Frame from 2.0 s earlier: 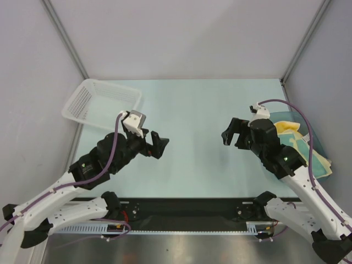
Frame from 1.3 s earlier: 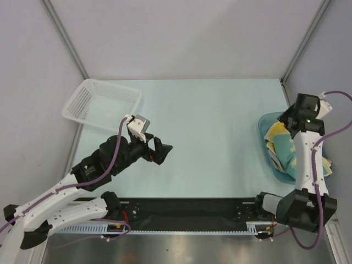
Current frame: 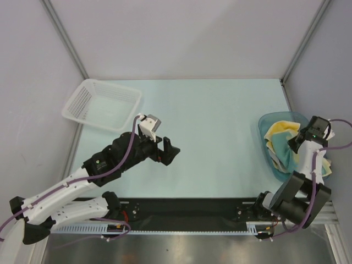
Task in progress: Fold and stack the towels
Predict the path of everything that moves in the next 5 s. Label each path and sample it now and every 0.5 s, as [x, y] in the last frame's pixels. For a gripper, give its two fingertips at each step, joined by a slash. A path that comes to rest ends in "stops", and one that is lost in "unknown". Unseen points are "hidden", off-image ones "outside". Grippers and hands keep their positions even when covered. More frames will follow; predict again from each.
teal and yellow hippo towel: [298, 153] [263, 148] [223, 153] [188, 157] [188, 157] [188, 157] [188, 157] [192, 150] [204, 134] [210, 140] [210, 140]
robot's left gripper: [162, 139]/[179, 149] [160, 121]/[178, 127] [140, 124]/[159, 123] [146, 139]/[163, 138] [159, 141]/[173, 138] [175, 128]/[185, 125] [177, 133]/[186, 131] [185, 106]/[185, 106] [175, 127]/[175, 127] [163, 147]/[163, 147] [162, 151]/[162, 151]
robot's right gripper: [292, 147]/[292, 147] [238, 75]/[238, 75] [208, 153]/[208, 153] [211, 157]/[218, 157] [194, 135]/[199, 136] [198, 125]/[203, 125] [190, 129]/[195, 129] [215, 105]/[215, 105] [225, 139]/[230, 142] [190, 115]/[197, 114] [173, 119]/[178, 116]

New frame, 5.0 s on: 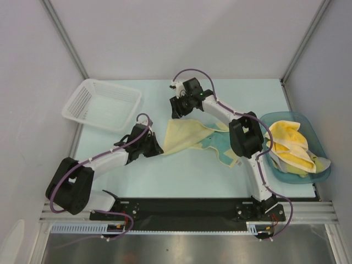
teal and yellow hippo towel: [210, 140] [210, 140] [210, 140] [210, 140] [207, 135] [202, 121] [197, 121] [205, 134] [203, 134] [195, 122] [196, 135]
robot's left gripper: [162, 152]/[162, 152] [163, 151]/[163, 151] [162, 151]/[162, 151] [162, 151]/[162, 151] [162, 151]/[162, 151] [167, 107]/[167, 107] [173, 115]/[173, 115] [179, 104]/[179, 104] [181, 86]/[181, 86] [177, 82]/[177, 82] [179, 118]/[179, 118]
robot's right gripper: [172, 118]/[178, 115] [173, 125]/[179, 121] [169, 122]/[174, 118] [166, 122]/[171, 118] [169, 120]/[169, 120] [198, 88]/[198, 88] [232, 99]/[232, 99] [239, 92]/[239, 92] [226, 84]/[226, 84] [215, 82]/[215, 82] [219, 105]/[219, 105]

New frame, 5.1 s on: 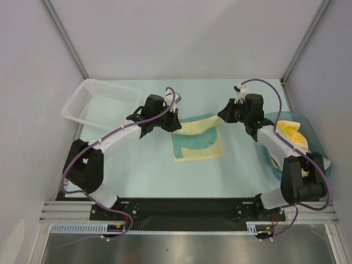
robot's left gripper: [181, 127]/[181, 127] [179, 148]/[179, 148] [173, 155]/[179, 158] [170, 143]/[180, 146] [165, 134]/[174, 134] [171, 121]/[178, 122] [171, 124]/[177, 124] [172, 124]/[177, 124] [172, 124]/[177, 125] [171, 124]/[176, 124] [175, 120]/[175, 120]
robot's right gripper: [219, 114]/[219, 114] [218, 139]/[218, 139] [222, 152]/[226, 152] [220, 150]/[224, 150] [215, 158]/[218, 159] [218, 126]/[222, 128] [216, 127]/[219, 128] [216, 126]/[219, 127] [216, 125]/[219, 126] [216, 127]/[219, 128] [219, 125]/[219, 125]

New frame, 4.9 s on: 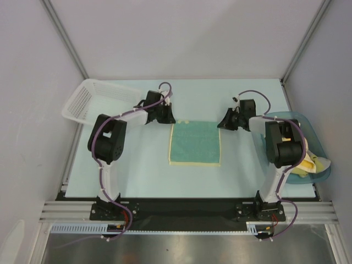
teal and yellow hippo towel: [195, 143] [196, 134] [198, 123] [198, 123] [194, 153] [193, 136] stops
robot's left gripper: [175, 122]/[175, 122] [176, 112]/[176, 112] [174, 103]/[174, 103] [176, 122]/[176, 122] [174, 128]/[174, 128] [175, 110]/[178, 110] [164, 112]/[171, 112] [168, 148]/[175, 148] [167, 148]/[172, 148] [169, 148]/[169, 148] [167, 148]/[168, 148]
robot's right gripper: [219, 126]/[219, 126] [220, 117]/[220, 117] [228, 104]/[228, 104] [229, 119]/[229, 119] [220, 131]/[220, 131] [215, 114]/[216, 114] [218, 116]/[223, 117] [219, 149]/[223, 150] [216, 149]/[220, 151] [214, 150]/[218, 152] [215, 151]/[217, 152]

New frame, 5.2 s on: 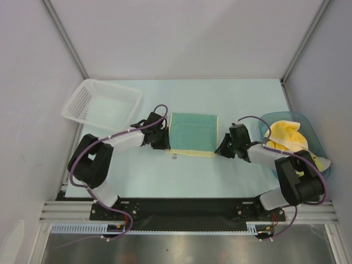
robot's left gripper: [165, 148]/[170, 148] [165, 150]/[169, 150] [165, 150]/[169, 150] [166, 149]/[170, 149] [169, 150]/[169, 150] [168, 149]/[168, 149] [167, 142]/[167, 142] [164, 151]/[164, 151] [163, 154]/[163, 154] [163, 154]/[163, 154] [159, 145]/[166, 146]
robot's right gripper: [216, 152]/[216, 152] [215, 152]/[215, 152] [215, 152]/[215, 152] [215, 152]/[215, 152] [215, 152]/[216, 153] [216, 153]/[216, 153] [212, 147]/[212, 147] [212, 159]/[212, 159] [212, 162]/[212, 162] [212, 162]/[212, 162] [212, 158]/[216, 160]

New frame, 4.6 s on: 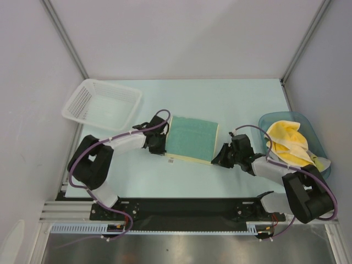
robot's left gripper: [163, 154]/[163, 154] [164, 133]/[171, 134] [175, 117]/[181, 118] [175, 117]/[181, 117] [172, 109]/[180, 113] [172, 112]/[178, 116] [173, 112]/[178, 116] [173, 116]/[175, 117] [174, 115]/[174, 115] [171, 109]/[171, 109] [168, 116]/[168, 116]
robot's right gripper: [212, 162]/[212, 162] [214, 151]/[217, 152] [212, 124]/[213, 125] [214, 125]/[217, 126] [216, 122]/[220, 122] [215, 123]/[219, 123] [216, 124]/[220, 123] [217, 123]/[219, 123] [218, 122]/[218, 122] [218, 117]/[218, 117] [217, 125]/[217, 125]

